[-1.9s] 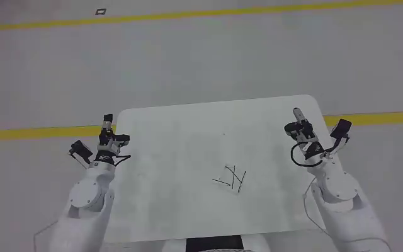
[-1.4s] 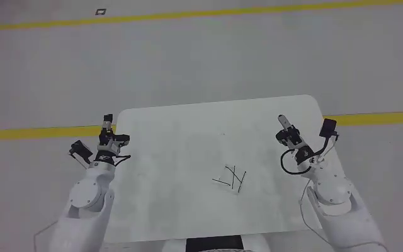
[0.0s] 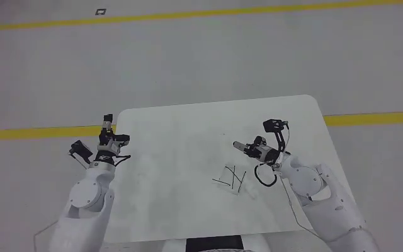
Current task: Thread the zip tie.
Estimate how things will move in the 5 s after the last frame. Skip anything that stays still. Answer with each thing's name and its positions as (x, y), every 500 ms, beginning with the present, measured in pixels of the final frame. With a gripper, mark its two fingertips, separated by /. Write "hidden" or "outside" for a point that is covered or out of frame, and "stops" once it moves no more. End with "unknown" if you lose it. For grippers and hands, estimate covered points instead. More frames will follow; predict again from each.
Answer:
robot's left gripper: (123, 136)/(108, 115) (142, 140)/(130, 118) (156, 149)/(146, 130) (161, 153)/(151, 135) stops
robot's right gripper: (233, 144)/(256, 142) (233, 144)/(256, 142) (233, 144)/(256, 142) (222, 167)/(245, 156) (222, 168)/(244, 157) (220, 177)/(247, 166) (218, 176)/(248, 169) (217, 176)/(247, 169) (222, 180)/(255, 175) (221, 180)/(254, 175) (215, 186)/(247, 181)

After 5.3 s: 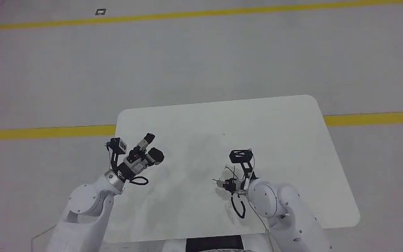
robot's right gripper: (216, 183)/(249, 180) (212, 183)/(244, 179) (212, 184)/(244, 180) (209, 183)/(241, 180) (211, 181)/(242, 178) (220, 177)/(239, 176) (223, 179)/(237, 177) (223, 180)/(237, 178) (224, 179)/(237, 178) (225, 178)/(236, 178) (232, 177)/(232, 177)

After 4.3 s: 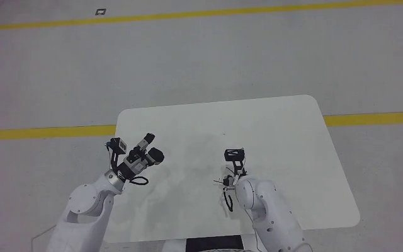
black zip tie: hidden hidden (230, 175) (230, 175) (229, 175) (229, 175) (229, 174) (229, 174) (224, 169) (222, 166) (218, 154)
robot's left gripper: (161, 153)/(151, 135) (161, 153)/(151, 135) (161, 153)/(151, 135) (161, 153)/(151, 135) (161, 153)/(151, 135) (161, 153)/(151, 135) (161, 153)/(151, 135) (161, 153)/(151, 135) (161, 153)/(151, 135) (161, 153)/(151, 135) (164, 157)/(161, 146)
robot's right gripper: (224, 178)/(236, 178) (228, 177)/(235, 177) (232, 177)/(232, 177) (225, 177)/(235, 176) (223, 175)/(234, 174) (223, 174)/(233, 173) (224, 173)/(233, 172) (231, 170)/(232, 170) (223, 168)/(223, 168) (223, 167)/(223, 167) (219, 154)/(219, 154)

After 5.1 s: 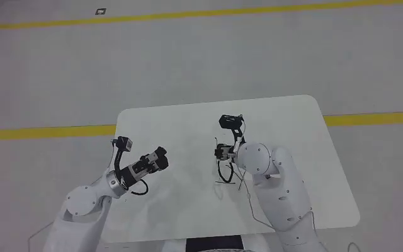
black zip tie: (217, 151) (219, 146) (215, 143) (212, 142) (210, 142) (209, 143) (207, 144) (204, 146) (201, 148) stops
robot's left gripper: (165, 158)/(162, 150) (168, 159)/(166, 151) (175, 165)/(165, 144) (181, 168)/(166, 146) (186, 171)/(169, 147) (185, 173)/(175, 151) (185, 174)/(177, 154) (188, 173)/(181, 153) (190, 173)/(182, 153) (190, 172)/(183, 152) (191, 168)/(187, 156)
robot's right gripper: (216, 152)/(216, 152) (218, 149)/(218, 149) (213, 143)/(214, 143) (211, 143)/(211, 143) (207, 144)/(207, 144) (206, 144)/(207, 144) (207, 144)/(207, 144) (200, 148)/(201, 148) stops

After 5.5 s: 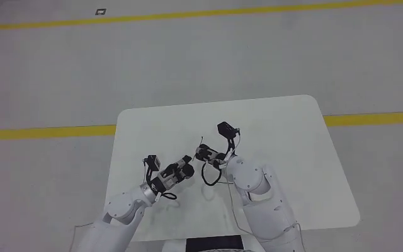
black zip tie: (198, 149) (196, 149) (195, 150) (193, 151) (192, 151) (191, 153) (183, 148) (176, 143) (171, 144) (172, 149) (171, 151)
robot's left gripper: (191, 167)/(188, 157) (191, 163)/(189, 158) (190, 161)/(189, 158) (189, 159)/(189, 157) (188, 158)/(188, 158) (185, 157)/(185, 157) (176, 152)/(176, 152) (173, 149)/(172, 149) (162, 148)/(162, 148) (163, 152)/(163, 152) (163, 155)/(163, 154)
robot's right gripper: (197, 149)/(197, 149) (195, 151)/(195, 151) (194, 152)/(194, 152) (192, 152)/(192, 152) (191, 152)/(191, 152) (188, 147)/(199, 154) (196, 141)/(220, 150) stops

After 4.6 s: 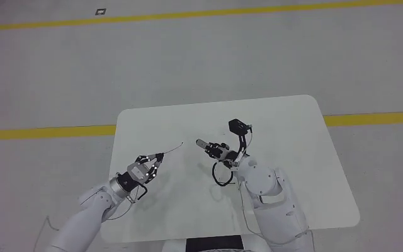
robot's left gripper: (164, 154)/(164, 154) (163, 155)/(163, 154) (163, 155)/(163, 154) (163, 154)/(163, 154) (159, 157)/(158, 157) (158, 157)/(158, 157) (160, 161)/(160, 161) stops
robot's right gripper: (196, 141)/(220, 150) (195, 141)/(219, 149) (185, 145)/(198, 140) (190, 143)/(204, 138) (182, 156)/(200, 142) (179, 157)/(198, 140) (173, 165)/(193, 138) (173, 167)/(193, 137) (176, 166)/(196, 134) (176, 171)/(189, 133) (176, 170)/(188, 131)

